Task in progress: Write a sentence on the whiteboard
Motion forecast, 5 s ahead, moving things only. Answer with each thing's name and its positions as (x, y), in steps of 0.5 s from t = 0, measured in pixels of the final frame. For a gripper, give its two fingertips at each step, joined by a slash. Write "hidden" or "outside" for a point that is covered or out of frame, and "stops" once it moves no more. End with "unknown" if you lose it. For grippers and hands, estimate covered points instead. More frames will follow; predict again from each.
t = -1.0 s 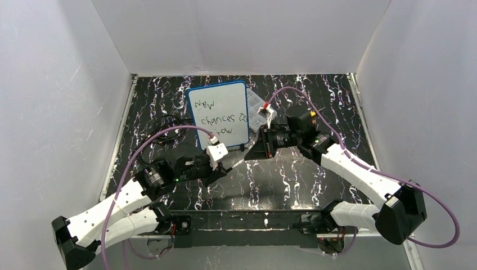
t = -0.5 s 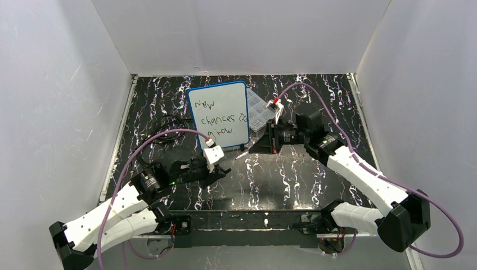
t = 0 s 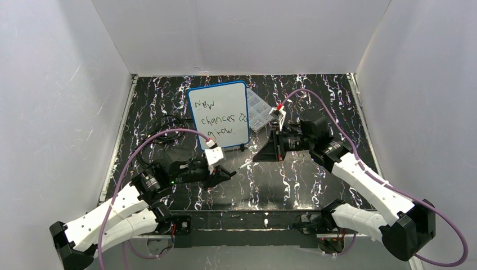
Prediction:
white marker pen: (250, 162) (249, 164) (248, 165) (247, 166) (246, 167) (245, 168) (243, 170) (241, 171) (240, 172) (239, 174) (235, 176)
black marker cap: (233, 174) (234, 174) (234, 174) (234, 174) (234, 175) (234, 175) (233, 176) (232, 177) (231, 178) (229, 180) (225, 183)
robot's left gripper: (230, 175)/(231, 177) (232, 175)/(232, 177) (232, 175)/(232, 177) (232, 175)/(232, 178) (232, 175)/(233, 177) (232, 175)/(233, 177) (231, 177)/(232, 179) (230, 173)/(233, 181) (229, 174)/(233, 186) (233, 181)/(233, 183) (227, 186)/(228, 188)
robot's right gripper: (253, 158)/(253, 157) (252, 161)/(253, 160) (251, 161)/(252, 161) (251, 162)/(251, 161) (249, 163)/(250, 162) (246, 166)/(246, 165) (243, 168)/(243, 168) (241, 170)/(242, 170) (241, 170)/(242, 170) (241, 171)/(241, 170) (234, 176)/(234, 176)

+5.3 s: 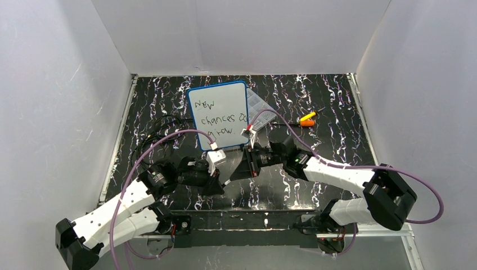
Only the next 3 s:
white marker pen: (232, 178) (227, 182) (230, 167) (232, 174) stops
black marker cap: (222, 186) (218, 190) (221, 176) (222, 183) stops
robot's left gripper: (224, 189)/(225, 190) (220, 193)/(221, 194) (222, 178)/(223, 180) (222, 177)/(223, 178) (211, 164)/(223, 171) (167, 122)/(191, 122) (147, 121)/(173, 117)
robot's right gripper: (229, 179)/(230, 178) (224, 183)/(224, 182) (227, 179)/(236, 174) (268, 141)/(284, 142) (288, 131)/(307, 132) (307, 114)/(330, 113) (311, 116)/(335, 116)

